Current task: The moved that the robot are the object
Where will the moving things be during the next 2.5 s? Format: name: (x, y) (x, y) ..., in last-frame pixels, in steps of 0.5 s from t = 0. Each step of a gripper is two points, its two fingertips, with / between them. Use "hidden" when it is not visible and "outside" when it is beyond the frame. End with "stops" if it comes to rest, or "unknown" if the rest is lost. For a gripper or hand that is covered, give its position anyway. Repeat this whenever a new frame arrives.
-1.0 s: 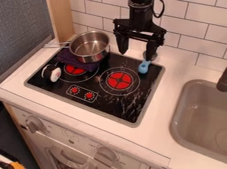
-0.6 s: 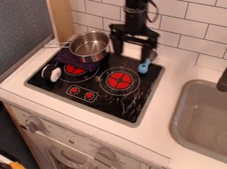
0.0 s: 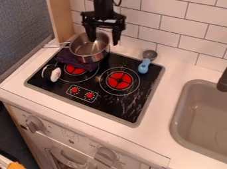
steel pan: (89, 47) (88, 47) (86, 43) (110, 50) (125, 82) (118, 92)
black robot gripper: (93, 42)/(115, 46) (96, 48)/(110, 50) (101, 43)/(105, 45) (127, 51)/(131, 54) (143, 88)/(147, 91) (134, 99)/(139, 102)

